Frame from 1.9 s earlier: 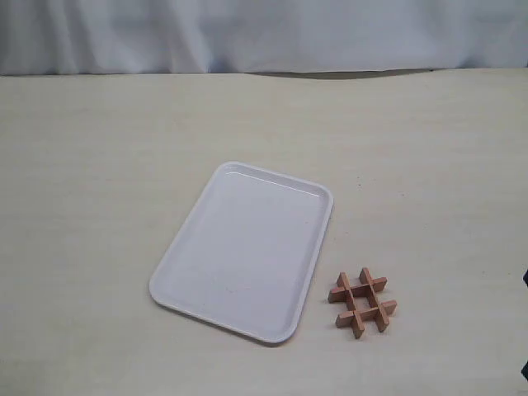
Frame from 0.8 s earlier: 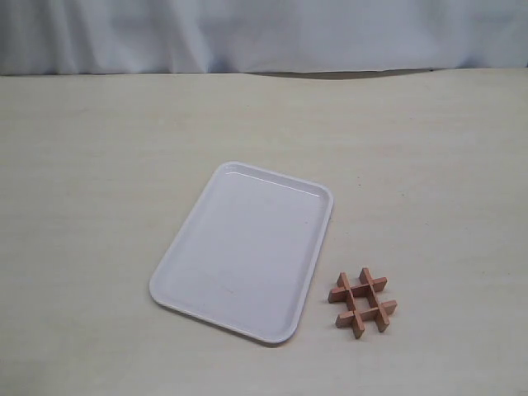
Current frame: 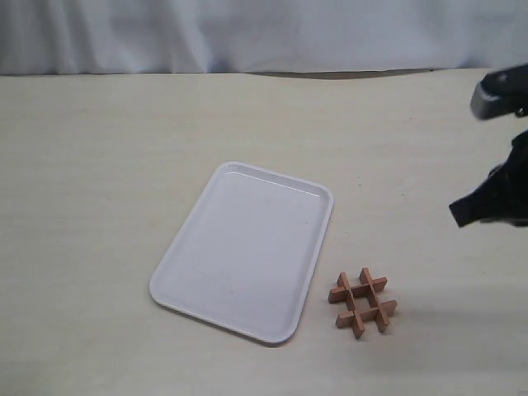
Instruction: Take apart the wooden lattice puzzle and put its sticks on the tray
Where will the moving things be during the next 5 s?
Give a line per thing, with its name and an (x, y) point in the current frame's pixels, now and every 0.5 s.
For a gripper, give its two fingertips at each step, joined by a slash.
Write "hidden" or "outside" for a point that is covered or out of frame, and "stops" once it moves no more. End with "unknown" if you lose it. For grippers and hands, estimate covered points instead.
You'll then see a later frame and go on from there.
notched wooden stick: (375, 299) (375, 299) (375, 299) (366, 298) (358, 269) (334, 221) (289, 203) (259, 219) stops
notched wooden stick: (351, 304) (351, 304) (351, 304) (345, 307) (340, 307) stops
notched wooden stick: (366, 314) (366, 314) (366, 314) hidden hidden (353, 307) stops
notched wooden stick: (358, 290) (358, 290) (358, 290) (348, 294) (340, 292) (337, 290) stops
robot's right gripper: (479, 206)/(483, 204) (440, 291)/(443, 289) (376, 328)/(405, 310) (371, 332)/(389, 322) (375, 321)/(379, 318) (358, 236)/(363, 234) (298, 215)/(302, 212) (255, 205)/(289, 190) (372, 299)/(405, 272) (379, 347)/(407, 323) (346, 348)/(372, 321)

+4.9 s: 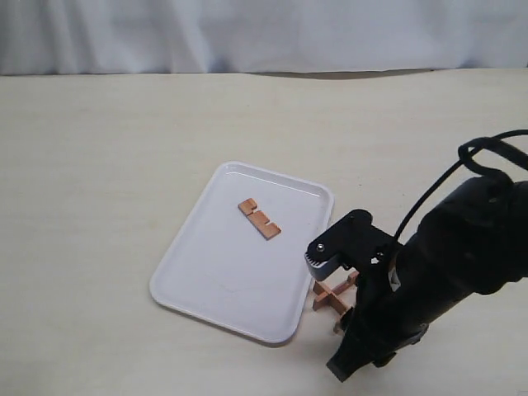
notched wooden stick: (338, 306) (338, 306) (334, 299) (285, 203) (248, 213) (216, 257) (215, 259) stops
robot's right gripper: (349, 352)/(375, 325) (342, 341)/(361, 321) (350, 330)/(354, 326) (308, 239)/(313, 235) (239, 235)/(243, 233) (218, 274)/(250, 257) (273, 248)/(305, 214) (368, 326)/(378, 277) (369, 324)/(365, 275) (353, 326)/(348, 278) (352, 314)/(349, 292)

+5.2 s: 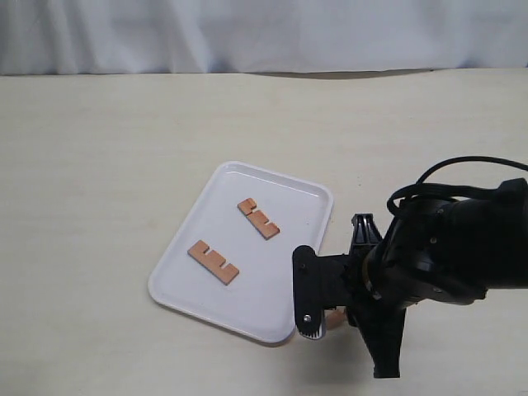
notched wooden stick: (351, 309) (351, 309) hidden hidden hidden hidden (247, 266) stops
robot's right gripper: (351, 314)/(349, 292) (351, 316)/(348, 294) (361, 313)/(360, 308) (309, 219)/(311, 214) (245, 228)/(249, 222) (200, 236)/(235, 191) (325, 246)/(344, 191) (336, 279)/(341, 225) (341, 302)/(342, 248) (332, 305)/(334, 253) (330, 303)/(331, 254)

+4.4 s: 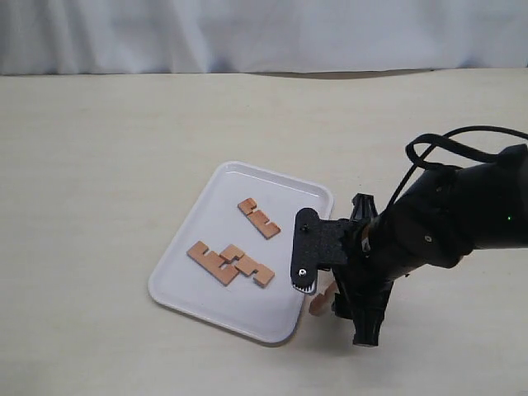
notched wooden stick: (331, 292) (331, 292) (331, 291) (332, 290) (335, 287) hidden hidden (271, 210) (267, 236) stops
robot's right gripper: (335, 308)/(336, 256) (329, 301)/(331, 252) (329, 304)/(331, 255) (330, 295)/(331, 264) (328, 287)/(329, 271) (343, 286)/(343, 280) (311, 216)/(313, 211) (273, 222)/(277, 216) (258, 222)/(287, 185) (299, 218)/(305, 212) (468, 195)/(472, 194)

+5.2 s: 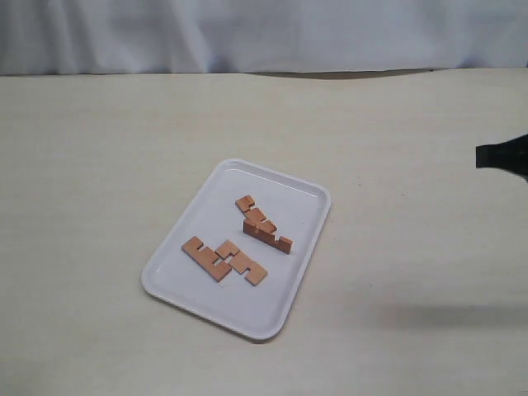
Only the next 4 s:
robot's right gripper: (508, 158)/(512, 158) outside outside outside outside outside outside stops

